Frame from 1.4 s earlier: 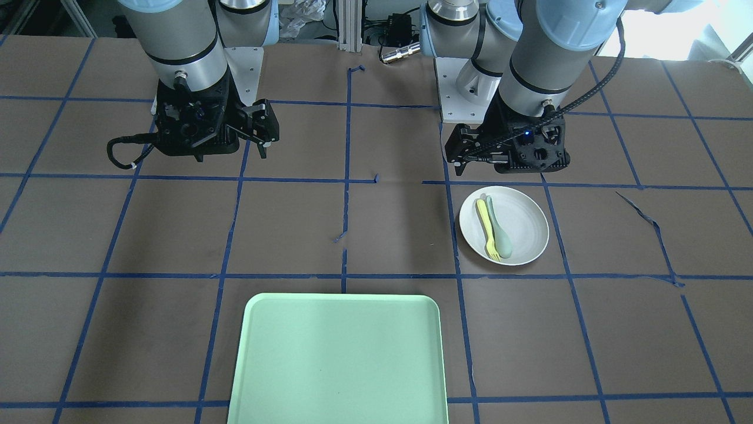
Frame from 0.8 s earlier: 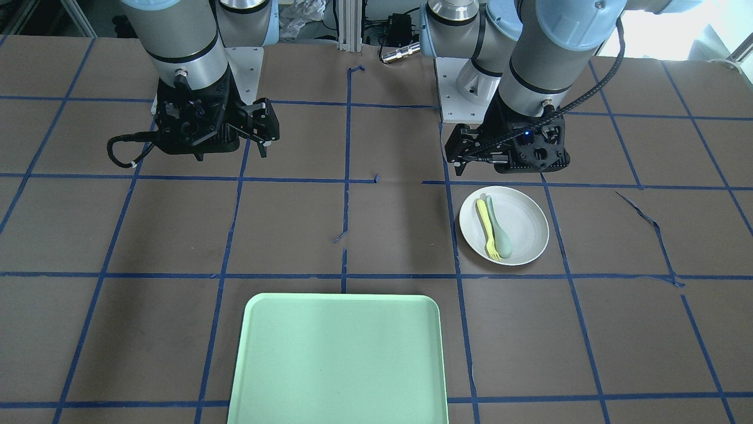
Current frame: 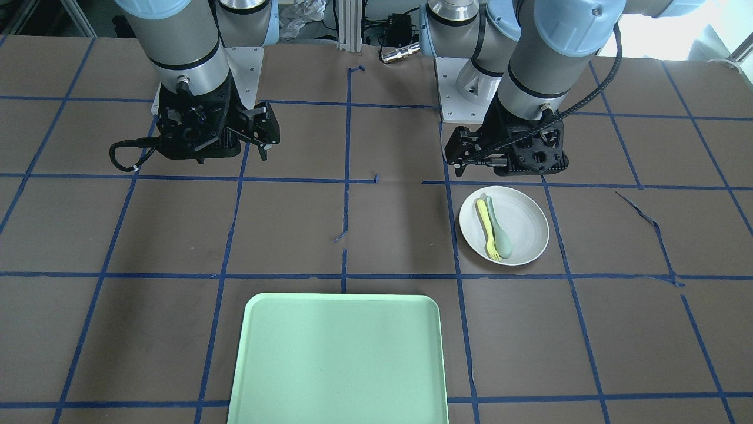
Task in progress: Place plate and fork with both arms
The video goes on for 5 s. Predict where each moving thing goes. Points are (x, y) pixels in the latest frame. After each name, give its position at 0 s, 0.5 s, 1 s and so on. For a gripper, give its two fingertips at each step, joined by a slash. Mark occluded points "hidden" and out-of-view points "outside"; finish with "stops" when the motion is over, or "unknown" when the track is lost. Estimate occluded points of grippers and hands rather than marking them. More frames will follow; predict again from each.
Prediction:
robot's left gripper: (510, 170)/(459, 174) (513, 167)/(461, 170) (512, 164)/(461, 167) (509, 167)/(458, 169) (514, 168)/(463, 171) (526, 171)/(478, 175) (560, 185)/(515, 190) (576, 201)/(537, 204) (561, 208)/(531, 210) (550, 213)/(523, 214) (538, 216)/(525, 217)
robot's right gripper: (263, 157)/(206, 160) (261, 158)/(204, 160) (261, 155)/(204, 158) (261, 157)/(205, 159) (262, 158)/(206, 160) (262, 158)/(206, 161) (264, 165)/(209, 168) (266, 169)/(211, 172) stops

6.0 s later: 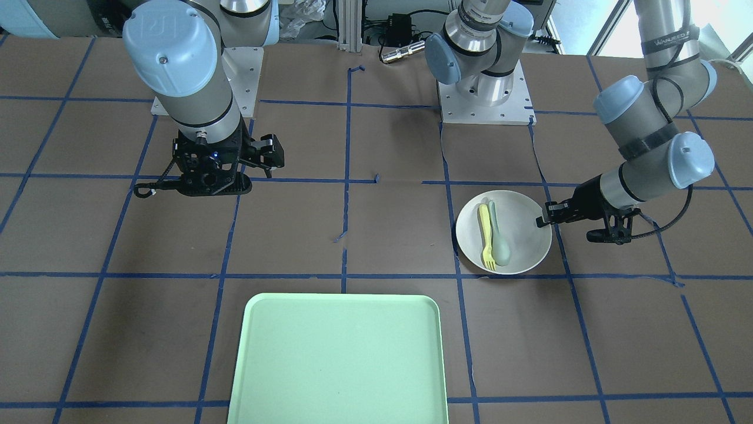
white round plate: (504, 232) (464, 261) (424, 291) (384, 320) (357, 340) (337, 353) stops
yellow plastic fork: (486, 237) (446, 266) (406, 295) (366, 325) (339, 343) (321, 355) stops
pale green spoon: (498, 234) (459, 263) (420, 292) (381, 321) (354, 339) (335, 352) stops
robot's left gripper: (540, 223)/(537, 223) (540, 228)/(539, 228) (496, 263)/(494, 263) (432, 309)/(430, 309) (398, 340)/(396, 339) (385, 346)/(383, 346) (384, 346)/(381, 346) (422, 354)/(385, 348) (497, 282)/(448, 279) (543, 194)/(491, 193) (546, 192)/(496, 191)
robot's right gripper: (267, 174)/(215, 176) (267, 174)/(214, 176) (266, 175)/(212, 178) (258, 175)/(204, 177) (257, 175)/(204, 177) (258, 175)/(205, 178) (258, 176)/(205, 178) (258, 185)/(203, 187) (267, 210)/(212, 212) (281, 253)/(228, 254) (308, 310)/(266, 307)

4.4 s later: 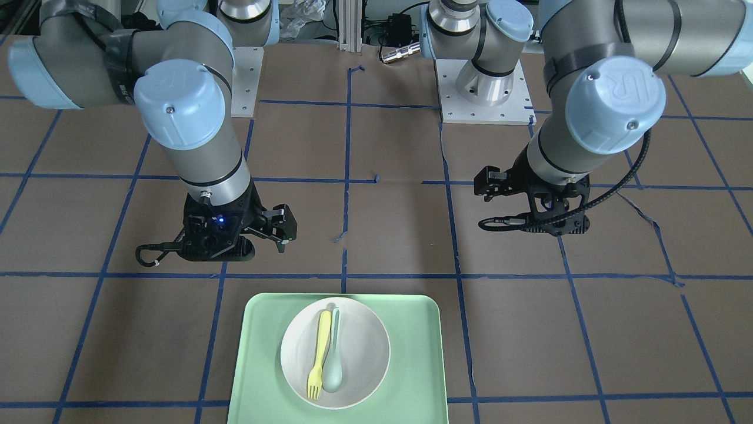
yellow plastic fork: (319, 355) (319, 355) (319, 355) (319, 355) (319, 355) (319, 355) (319, 355) (313, 354) (294, 353) (276, 351) (271, 352)
robot's right gripper: (280, 247)/(226, 247) (304, 303)/(262, 300) (318, 335)/(288, 332) (325, 346)/(301, 343) (328, 350)/(304, 346) (328, 348)/(303, 345) (327, 348)/(303, 345) (326, 347)/(305, 345) (316, 341)/(312, 341) (295, 336)/(291, 335) (272, 337)/(268, 337)

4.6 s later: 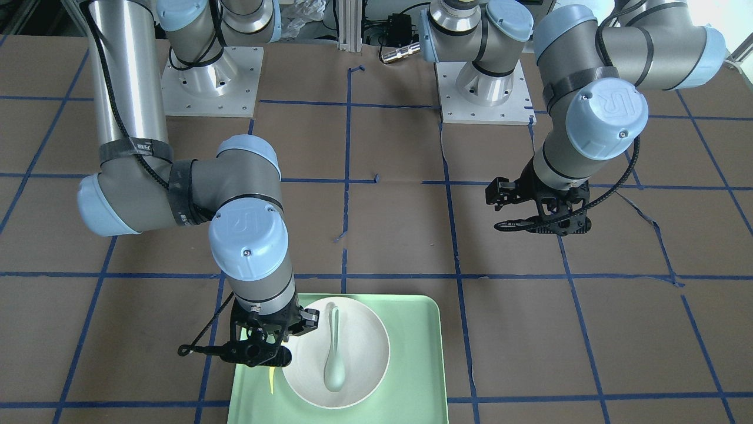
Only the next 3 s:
yellow plastic fork: (273, 351) (270, 352) (268, 353) (265, 354) (260, 355) stops
robot's left gripper: (546, 205)/(498, 206) (545, 204)/(497, 205) (544, 204)/(496, 205) (543, 204)/(495, 205) (542, 204)/(494, 205) (534, 191)/(484, 192) (515, 175)/(464, 177)
robot's right gripper: (288, 336)/(283, 336) (270, 336)/(266, 336) (265, 338)/(261, 338) (269, 346)/(265, 346) (274, 334)/(240, 338) (250, 261)/(195, 265) (228, 178)/(168, 180)

